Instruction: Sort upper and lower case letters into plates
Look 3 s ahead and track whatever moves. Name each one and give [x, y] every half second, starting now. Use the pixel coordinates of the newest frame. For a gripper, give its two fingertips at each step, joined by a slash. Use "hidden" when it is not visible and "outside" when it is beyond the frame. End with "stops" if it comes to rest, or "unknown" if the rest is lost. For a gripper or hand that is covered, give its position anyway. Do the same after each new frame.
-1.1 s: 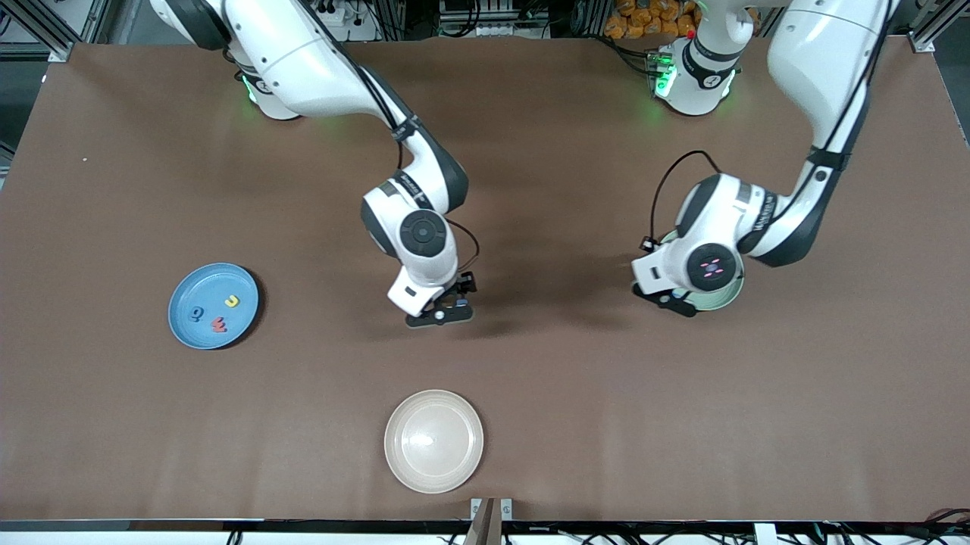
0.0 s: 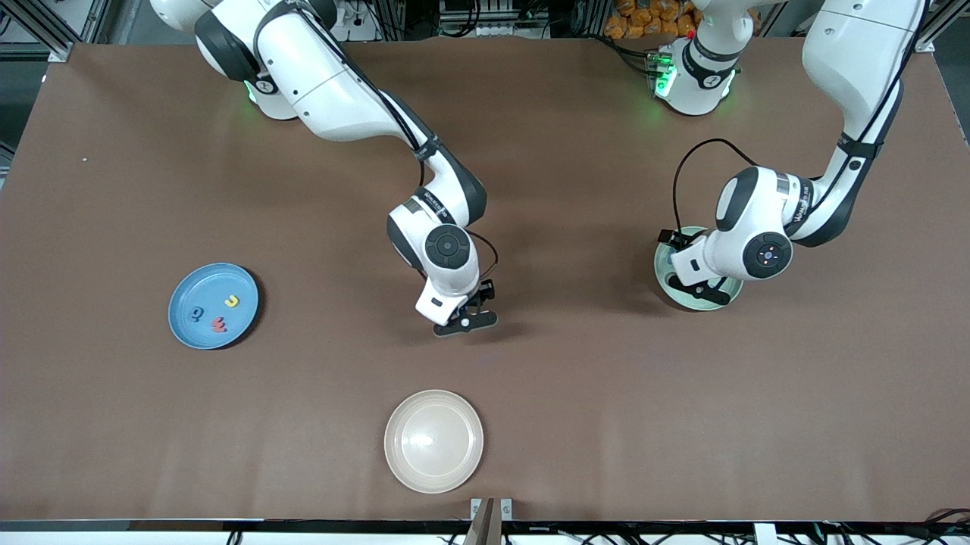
small blue letter: hidden hidden [433, 336] hidden hidden hidden [239, 319]
robot's left gripper: [667, 242]/[703, 254] [669, 265]/[711, 273] [718, 270]/[773, 275] [789, 251]/[855, 256] [808, 222]/[876, 225] [825, 217]/[890, 216] [823, 216]/[887, 215]
robot's right gripper: [445, 309]/[479, 302] [458, 310]/[469, 307] [417, 334]/[429, 332] [304, 345]/[317, 343] [215, 327]/[227, 323] [186, 324]/[221, 313] [138, 282]/[189, 268]

